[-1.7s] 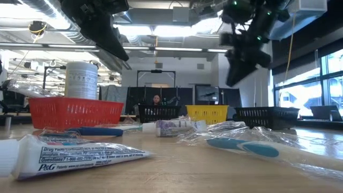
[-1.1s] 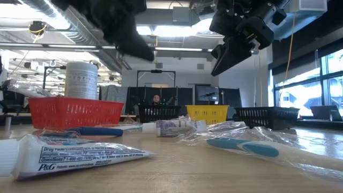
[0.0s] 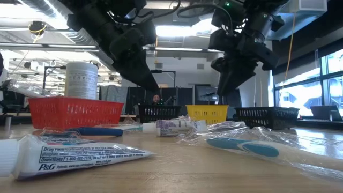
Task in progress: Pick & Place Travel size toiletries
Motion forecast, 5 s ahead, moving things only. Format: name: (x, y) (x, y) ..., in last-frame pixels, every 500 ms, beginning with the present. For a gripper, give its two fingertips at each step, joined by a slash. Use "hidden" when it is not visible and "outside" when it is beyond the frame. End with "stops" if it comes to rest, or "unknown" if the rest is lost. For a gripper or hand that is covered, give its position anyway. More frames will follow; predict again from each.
wrapped green and white toothbrush: (135, 127) (135, 127) (135, 127) (135, 127) (136, 127) (136, 127) (136, 125) (136, 121) (124, 86) (82, 75) (66, 89)
black plastic basket: (160, 114) (160, 114) (160, 114) (160, 114) (163, 114) (166, 114) stops
robot's left gripper: (156, 92)/(158, 90) (156, 92)/(158, 90) (158, 114)/(160, 113) (164, 111)/(166, 110) (160, 121)/(163, 120) (160, 133)/(162, 133) (163, 131)/(164, 131) (160, 122)/(160, 122) (143, 83)/(143, 83) (109, 69)/(109, 69) (87, 93)/(87, 93)
robot's right gripper: (222, 96)/(219, 96) (210, 88)/(206, 88) (207, 86)/(204, 86) stops

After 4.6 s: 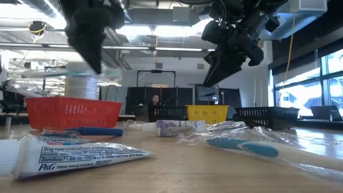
wrapped green and white toothbrush: (72, 74) (65, 93) (63, 100) (63, 100) (59, 100) stops
purple and white toothpaste tube: (174, 128) (174, 128) (174, 128) (174, 128) (174, 128) (174, 128) (174, 128) (174, 128) (176, 128) (180, 128) (174, 100)
robot's left gripper: (100, 74)/(100, 74) (89, 96)/(89, 96) (86, 109)/(86, 109) (85, 108)/(85, 109) (79, 110)/(79, 110) (88, 96)/(88, 98) (128, 85)/(130, 84) (162, 87)/(163, 85) (155, 138)/(156, 143) (157, 142)/(157, 144) (160, 106)/(161, 107)

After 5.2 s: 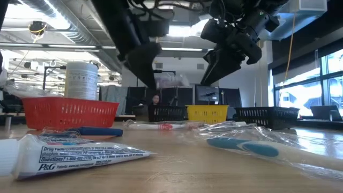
purple and white toothpaste tube: (168, 82) (163, 98) hidden hidden hidden hidden hidden hidden hidden hidden hidden
small flat white packet: (232, 132) (232, 132) (232, 132) (232, 132) (232, 132) (229, 126) (219, 110) (211, 100) (207, 98) hidden hidden
robot's left gripper: (152, 88)/(153, 90) (150, 99)/(152, 100) (145, 96)/(147, 100) (147, 93)/(148, 96) stops
robot's right gripper: (205, 85)/(202, 85) (205, 85)/(202, 85) (209, 86)/(205, 87) (236, 93)/(231, 95) (253, 132)/(243, 131) (247, 137)/(243, 135) (227, 103)/(222, 101) (216, 90)/(214, 89) (216, 89)/(215, 88) (211, 103)/(210, 101) (209, 103)/(206, 103)

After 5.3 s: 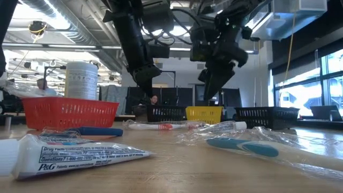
dark blue razor: (84, 132) (84, 132) (84, 132) (84, 132) (84, 132) (86, 132) (108, 129) (129, 123) (140, 118) (152, 89) (168, 56)
robot's left gripper: (149, 93)/(151, 96) (149, 93)/(151, 96) (152, 95)/(153, 97) (141, 99)/(146, 97) (105, 121)/(113, 118) (94, 145)/(101, 146) (111, 139)/(113, 140) (140, 129)/(142, 129) (151, 120)/(152, 121) (159, 83)/(160, 83) (177, 58)/(178, 57)
robot's right gripper: (209, 98)/(206, 100) (210, 94)/(207, 97) (219, 92)/(211, 97) (223, 91)/(214, 97) (221, 87)/(212, 91) (212, 84)/(204, 87) (187, 107)/(178, 106) (170, 115)/(164, 113) (187, 98)/(181, 96) (239, 47)/(234, 49) (212, 54)/(208, 56)

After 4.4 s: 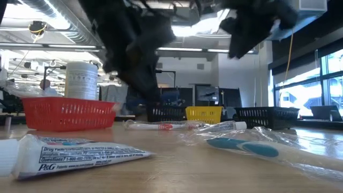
dark blue razor: (148, 101) (165, 58) (175, 57) (181, 59) (181, 59) (181, 59) (182, 61) (191, 70) (228, 63) (252, 76) (257, 94)
robot's left gripper: (155, 103)/(157, 103) (171, 57)/(173, 56) (186, 61)/(187, 60) stops
robot's right gripper: (236, 59)/(230, 59) (214, 45)/(211, 47) (201, 71)/(195, 73) (196, 59)/(190, 63) (197, 59)/(191, 62) (195, 52)/(190, 55) (193, 53)/(192, 54) (197, 69)/(196, 69) (227, 60)/(226, 60) (261, 67)/(261, 67) (264, 87)/(263, 87)

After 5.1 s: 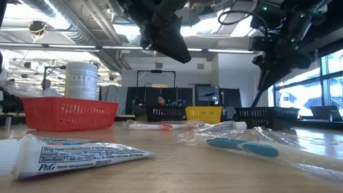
wrapped green and white toothbrush: (58, 100) (58, 100) (58, 100) (58, 100) (58, 100) (58, 100) (52, 100) (36, 99) (30, 99) stops
wrapped blue and white toothbrush: (265, 150) (265, 150) (265, 150) (265, 150) (265, 150) (248, 142) (187, 119) (93, 85) (47, 71) (33, 70) (36, 84)
red plastic basket: (70, 114) (70, 114) (70, 114) (70, 114) (70, 114) (70, 114) (64, 114) (47, 113) (41, 113) stops
robot's left gripper: (187, 61)/(189, 60) (187, 61)/(189, 60) (181, 72)/(183, 71) (201, 97)/(199, 96) (219, 132)/(211, 134) (207, 147)/(204, 148) (140, 92)/(139, 91) (33, 55)/(33, 56) (35, 53)/(36, 54) (10, 53)/(12, 54) (17, 81)/(20, 82)
robot's right gripper: (262, 91)/(260, 91) (257, 87)/(254, 83) (227, 53)/(224, 57) (210, 69)/(208, 71) (207, 67)/(204, 69) (204, 64)/(202, 66) stops

